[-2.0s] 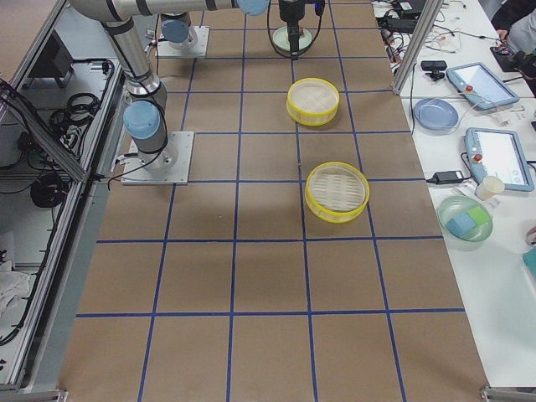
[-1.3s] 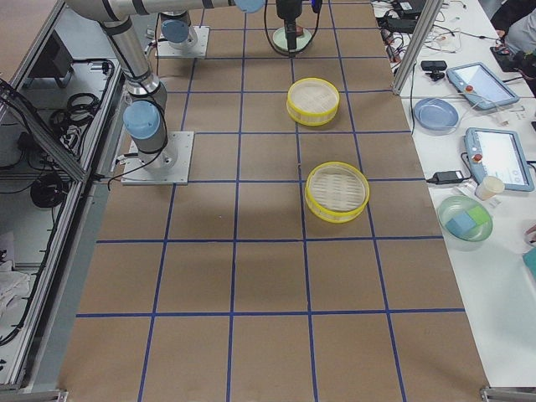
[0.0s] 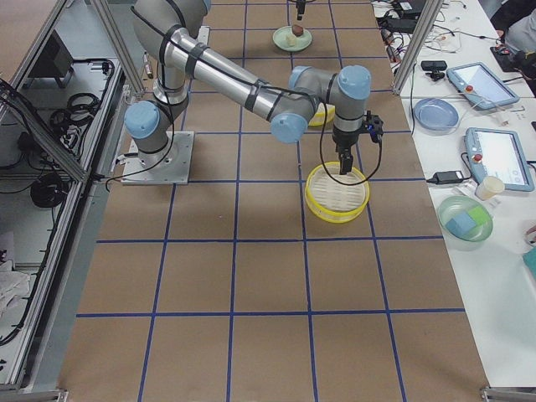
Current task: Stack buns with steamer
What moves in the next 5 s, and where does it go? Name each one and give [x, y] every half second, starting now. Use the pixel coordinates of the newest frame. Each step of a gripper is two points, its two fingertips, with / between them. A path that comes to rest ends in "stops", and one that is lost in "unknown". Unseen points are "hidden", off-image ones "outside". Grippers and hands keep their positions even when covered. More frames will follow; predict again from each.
yellow steamer tray: [337, 192] [337, 192] [337, 192] [336, 192] [334, 193] [335, 190] [334, 185] [331, 176] [330, 159] [331, 139] [329, 118]
white bun: [291, 39] [291, 39] [291, 39] [296, 35] [307, 27] [316, 39] [321, 57] [319, 75] hidden hidden hidden
right gripper: [344, 174]/[345, 168] [346, 205]/[347, 196] [348, 221]/[349, 212] [348, 223]/[349, 216] [346, 221]/[347, 217] [347, 217]/[347, 213] [346, 211]/[346, 207] [343, 202]/[343, 198] [340, 183]/[341, 179] [338, 159]/[339, 155] [334, 137]/[335, 133]
left gripper: [299, 20]/[301, 16] [298, 31]/[299, 27] [294, 40]/[296, 34] [297, 38]/[299, 33] [308, 28]/[309, 24] [318, 39]/[317, 35] [324, 55]/[322, 52] [323, 73]/[321, 69] [325, 67]/[322, 62] [330, 51]/[324, 46] [323, 38]/[319, 32]

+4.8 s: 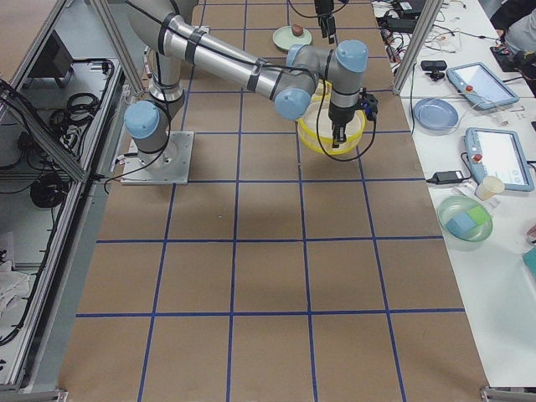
yellow steamer tray: [331, 128] [328, 108] [325, 88] [320, 88] [318, 88] stops
brown bun: [297, 30] hidden hidden hidden hidden hidden [303, 22] [312, 13] hidden hidden [320, 59]
right gripper: [338, 147]/[338, 143] [331, 126]/[332, 122] [325, 105]/[325, 101] [318, 106]/[319, 103] [315, 107]/[315, 103] [312, 108]/[312, 104] [309, 109]/[310, 105] [310, 111]/[312, 104] [308, 92]/[309, 86] [300, 78]/[300, 72] [294, 67]/[294, 61]
left gripper: [332, 44]/[325, 38] [315, 32]/[313, 27] [298, 20]/[301, 16] [293, 25]/[297, 21] [295, 28]/[298, 23] [298, 29]/[300, 24] [304, 22]/[305, 18] [312, 13]/[312, 9] [318, 30]/[318, 26] [320, 44]/[319, 40] [320, 58]/[318, 54]

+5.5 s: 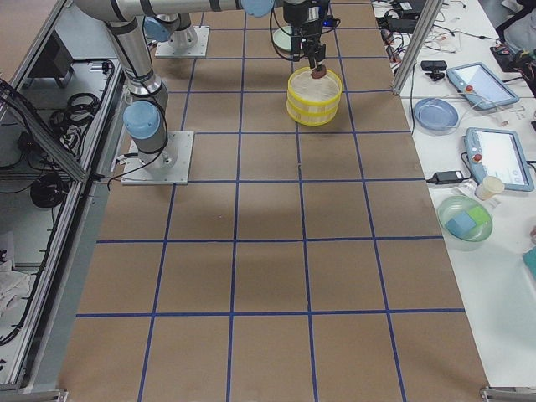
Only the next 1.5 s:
brown bun: [318, 72] [319, 77] [319, 82] [319, 87]
left gripper: [319, 70]/[315, 68] [316, 56]/[312, 53] [313, 41]/[309, 38] [310, 26]/[306, 24]

